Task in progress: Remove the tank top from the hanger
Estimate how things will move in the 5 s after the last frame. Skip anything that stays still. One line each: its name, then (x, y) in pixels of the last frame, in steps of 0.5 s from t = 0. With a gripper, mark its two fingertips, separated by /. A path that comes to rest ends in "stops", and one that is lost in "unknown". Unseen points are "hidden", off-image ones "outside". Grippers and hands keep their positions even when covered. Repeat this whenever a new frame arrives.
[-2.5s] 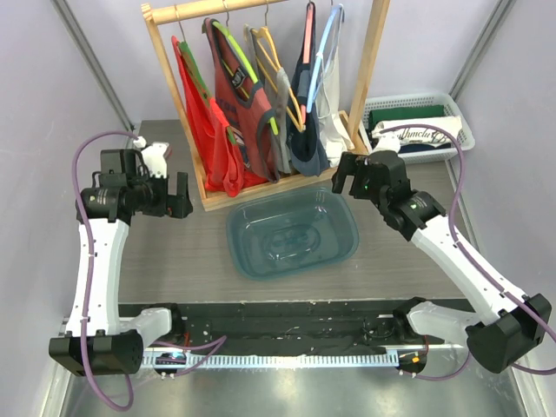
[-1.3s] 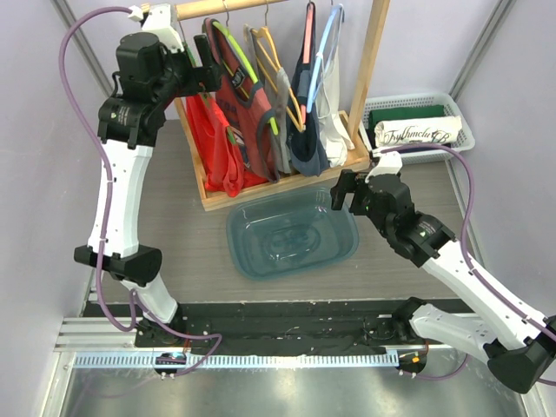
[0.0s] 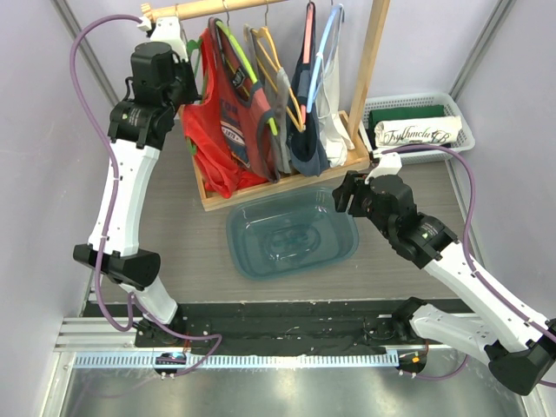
red tank top: (215, 135) (209, 132) (204, 140) (189, 145) (203, 143) (218, 134) (230, 136) (230, 136) (222, 131) (235, 164) (253, 202)
dark green hanger: (194, 85) (187, 83) (180, 98) (160, 99) (149, 79) (135, 41) (120, 22) (122, 13) (138, 5) (199, 75) (260, 142)
robot's left gripper: (192, 81)/(193, 81) (184, 69)/(185, 69) (174, 108)/(175, 108) (142, 112)/(143, 112) (125, 99)/(126, 100) (114, 53)/(115, 54) (73, 23)/(76, 26) outside outside (161, 69)/(162, 71) (216, 134)/(216, 136)
robot's right gripper: (335, 193)/(356, 193) (337, 193)/(353, 193) (337, 194)/(351, 194) (335, 194)/(348, 194) (336, 195)/(347, 194) (333, 195)/(348, 194) (334, 207)/(347, 206) (335, 208)/(347, 208) (337, 208)/(349, 207) (336, 208)/(347, 207) (344, 212)/(366, 214)

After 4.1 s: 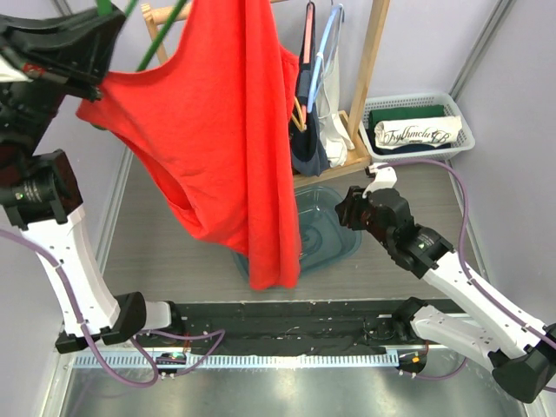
red tank top: (222, 135) (240, 176) (257, 204) (264, 210) (259, 207) (262, 203) (262, 210) (263, 211) (264, 208) (266, 207) (269, 207)
dark green hanger: (152, 22) (218, 96) (265, 143) (272, 148) (270, 147) (275, 144) (272, 152) (272, 156) (272, 157) (270, 160) (268, 152)
teal plastic tub: (296, 236) (296, 236) (295, 236) (290, 235) (281, 234) (277, 235) stops
robot's left gripper: (115, 7)/(117, 8) (177, 94)/(178, 96) (222, 137)/(221, 138) (254, 151)/(255, 152) (250, 140)/(251, 141) (258, 132)/(259, 134) (255, 150)/(255, 152) (255, 151)/(256, 152) (257, 149)/(258, 151) (248, 156)/(248, 158) (233, 152)/(234, 154)
robot's right gripper: (337, 207)/(349, 207) (337, 207)/(348, 207) (344, 215)/(371, 218) (346, 237)/(364, 240) (338, 239)/(344, 241) (342, 212)/(366, 217) (339, 164)/(359, 165) (334, 164)/(345, 165) (337, 162)/(337, 162) (380, 145)/(380, 145) (382, 150)/(382, 150)

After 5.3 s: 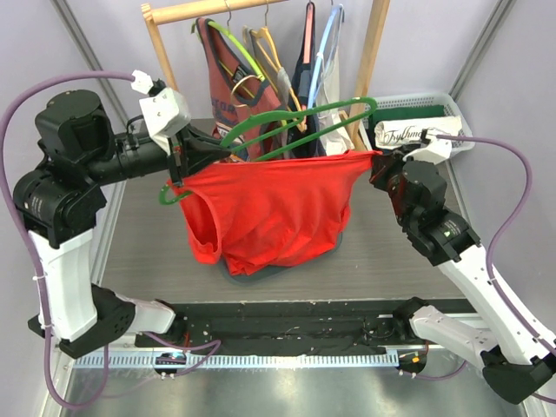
red tank top: (269, 207) (278, 190) (262, 202) (249, 214) (251, 224) (254, 233) (255, 234) (255, 235) (259, 230) (261, 224) (264, 217)
dark green hanger: (268, 139) (299, 92) (293, 95) (288, 105) (288, 143) (287, 182) (292, 191) (297, 201) (322, 200) (338, 200) (354, 201)
robot's left gripper: (230, 147)/(231, 149) (267, 99)/(267, 101) (254, 94)/(254, 96) (256, 110)/(257, 111) (265, 141)/(265, 142) (268, 180)/(269, 182) (264, 197)/(264, 198) (260, 153)/(268, 192) (243, 159)/(255, 189) (264, 170)/(271, 184) (269, 155)/(269, 156)
robot's right gripper: (378, 157)/(378, 157) (368, 122)/(368, 122) (298, 170)/(298, 170) (281, 205)/(306, 187) (317, 190)/(345, 163) (316, 197)/(338, 161) (299, 195)/(309, 174) (305, 193)/(305, 191) (334, 190)/(335, 189) (331, 191)/(332, 190) (338, 190)/(338, 189)

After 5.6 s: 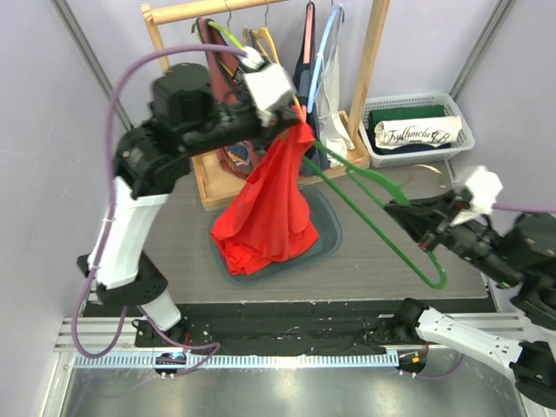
red tank top: (268, 208) (269, 222) (270, 233) (270, 235) stops
dark green hanger: (372, 202) (385, 209) (387, 216) (355, 225) (324, 234) (305, 239) (291, 231) (259, 211) (227, 191) (193, 169) (163, 139)
robot's left gripper: (302, 118)/(302, 119) (303, 132)/(303, 133) (258, 176)/(263, 185) (231, 148)/(251, 191) (257, 208)/(251, 253) (258, 228)/(254, 252) (258, 231)/(257, 232) (237, 219)/(237, 220) (200, 231)/(200, 232) (165, 202)/(166, 203) (155, 170)/(156, 170)
robot's right gripper: (385, 201)/(386, 200) (397, 205)/(399, 204) (413, 211)/(414, 210) (361, 210)/(362, 209) (313, 231)/(313, 230) (315, 232)/(315, 231) (318, 230)/(319, 229) (320, 218)/(331, 192) (368, 154)/(399, 138) (363, 146)/(394, 138) (363, 147)/(394, 139)

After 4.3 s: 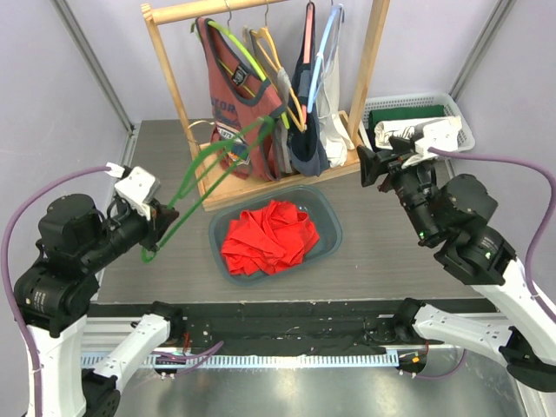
dark green hanger: (207, 178) (169, 153) (168, 108) (182, 84) (188, 74) (179, 68) (179, 69) (180, 69) (193, 81) stops
robot's left gripper: (178, 209)/(179, 209) (148, 188)/(149, 188) (164, 140)/(165, 140) (173, 107)/(174, 107) (179, 100)/(180, 99) (172, 94)/(173, 94) (182, 103)/(186, 102) (157, 104)/(196, 105) (149, 106)/(190, 113) stops
robot's right gripper: (360, 146)/(391, 137) (368, 146)/(398, 139) (358, 151)/(387, 142) (352, 153)/(379, 144) (347, 154)/(374, 144) (337, 155)/(363, 144) (291, 130)/(317, 118) (231, 76)/(261, 62) (228, 87)/(255, 73) (240, 84)/(267, 72) (239, 86)/(262, 76)

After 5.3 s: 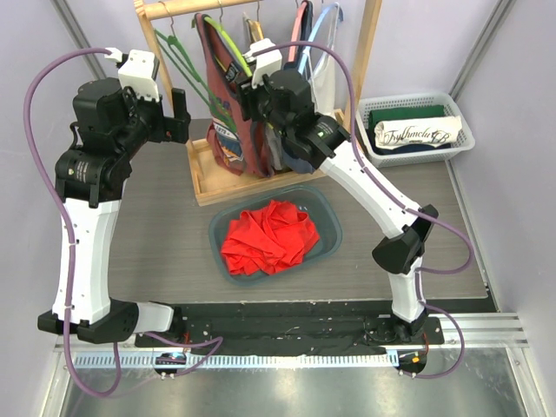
maroon printed tank top: (235, 104) (233, 104) (228, 97) (234, 108) (256, 127) (273, 118) (289, 130) (297, 141) (283, 139) (284, 188) (285, 222)
lime green hanger: (236, 66) (231, 66) (231, 56) (231, 73) (262, 86) (290, 74) (351, 43) (337, 42) (292, 65) (284, 135) (278, 184)
robot's left gripper: (148, 108)/(189, 116) (148, 108)/(189, 116) (146, 109)/(187, 117) (146, 110)/(188, 118) (152, 110)/(193, 117) (156, 109)/(196, 116) (156, 109)/(196, 116) (159, 109)/(198, 116) (159, 110)/(198, 118) (153, 128)/(193, 145) (191, 164)/(209, 210)
robot's right gripper: (240, 97)/(255, 89) (243, 96)/(246, 94) (242, 83)/(246, 82) (249, 108)/(253, 106) (308, 140)/(311, 137) (353, 138)/(356, 134) (419, 123)/(422, 117) (388, 112)/(392, 107) (354, 113)/(358, 108) (362, 170)/(365, 165) (325, 216)/(326, 211)

